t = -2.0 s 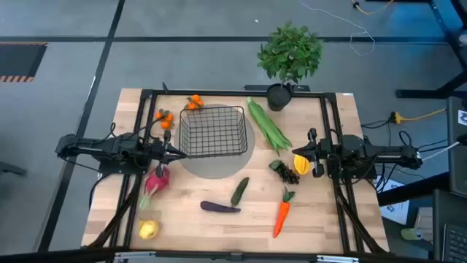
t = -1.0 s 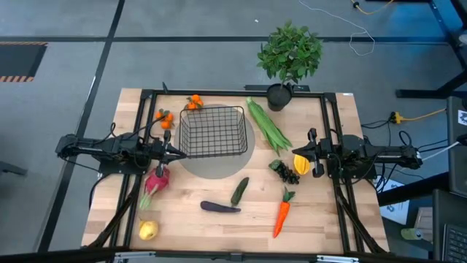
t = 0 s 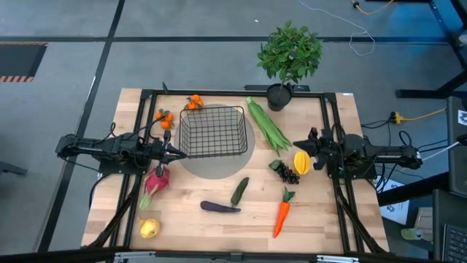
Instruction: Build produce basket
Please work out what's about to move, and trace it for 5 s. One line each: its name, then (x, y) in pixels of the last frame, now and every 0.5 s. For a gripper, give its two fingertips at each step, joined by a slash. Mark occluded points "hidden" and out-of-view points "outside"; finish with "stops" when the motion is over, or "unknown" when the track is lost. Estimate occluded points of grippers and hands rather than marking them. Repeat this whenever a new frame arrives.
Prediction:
robot's right gripper: (294, 143)/(294, 143) (297, 136)/(297, 136) (304, 142)/(304, 141) (331, 165)/(331, 164) (303, 138)/(303, 137) (303, 127)/(303, 127) (299, 130)/(299, 130) (299, 130)/(299, 130) (296, 144)/(296, 142) (292, 150)/(293, 143) (292, 144)/(296, 139)

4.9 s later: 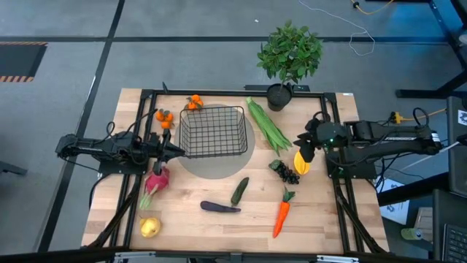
yellow starfruit: (301, 163) (301, 163) (301, 163) (303, 161) (287, 155) (259, 144) (231, 134) (223, 141) (222, 146) stops
robot's right gripper: (294, 144)/(298, 138) (301, 154)/(307, 151) (301, 162)/(308, 159) (302, 161)/(306, 160) (301, 154)/(301, 154) (264, 135)/(264, 134) (229, 135)/(229, 134) (225, 132)/(227, 126) (242, 137)/(244, 128) (286, 162)/(289, 154) (296, 169)/(299, 162)

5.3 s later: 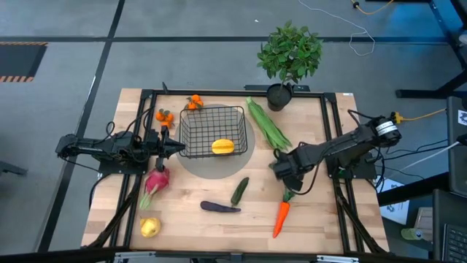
dark grape bunch: (285, 172) (285, 172) (285, 172) (285, 171) (284, 170) (256, 164) (241, 133) (228, 122) (221, 125) (218, 130) (216, 131)
robot's right gripper: (297, 171)/(299, 163) (290, 163)/(293, 156) (283, 175)/(286, 168) (281, 174)/(285, 168) (281, 171)/(282, 170) (253, 162)/(254, 161) (234, 129)/(234, 128) (223, 121)/(224, 118) (220, 124)/(223, 113) (221, 122)/(225, 111) (232, 178)/(226, 166)

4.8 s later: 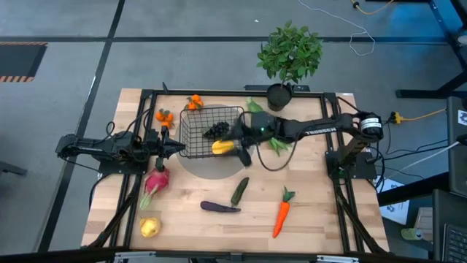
green cucumber: (239, 191) (239, 191) (239, 191) (239, 191) (239, 191) (239, 191) (237, 187) (233, 179) (222, 156) (213, 123) (204, 132)
robot's right gripper: (221, 156)/(220, 144) (241, 180)/(237, 168) (247, 193)/(241, 182) (247, 193)/(240, 182) (245, 193)/(240, 182) (244, 193)/(241, 182) (244, 189)/(243, 182) (243, 186)/(243, 185) (231, 148)/(231, 146) (221, 125)/(221, 123) (210, 131)/(211, 127)

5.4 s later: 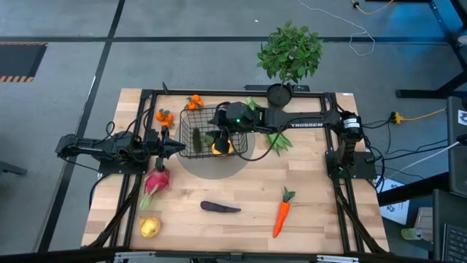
orange carrot: (282, 213) (282, 213) (282, 213) (282, 213) (282, 213) (281, 213) (274, 201) (269, 185) (263, 176) (252, 180) (250, 182)
robot's right gripper: (206, 134)/(209, 124) (212, 138)/(216, 127) (242, 138)/(246, 128) (279, 154)/(283, 144) (305, 194)/(311, 185) (290, 222)/(296, 215) (278, 204)/(285, 197) (273, 187)/(276, 179) (282, 173)/(284, 164) (262, 176)/(268, 168) (251, 199)/(251, 189)

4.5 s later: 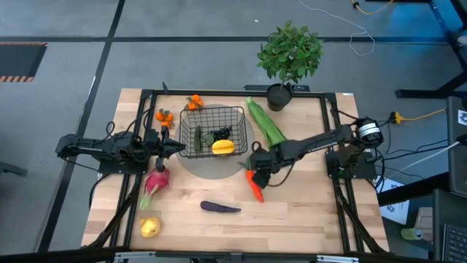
orange carrot: (252, 180) (250, 182) (254, 183) (258, 181) (258, 180) (258, 180) (259, 180) (259, 178) (260, 171) (263, 145) (258, 125)
robot's right gripper: (262, 176)/(268, 168) (251, 199)/(251, 189) (258, 202)/(259, 192) (274, 196)/(276, 187) (288, 185)/(291, 175) (263, 183)/(265, 172) (261, 181)/(263, 171) (263, 180)/(264, 171) (263, 178)/(264, 175) (284, 156)/(285, 154) (264, 122)/(266, 120)

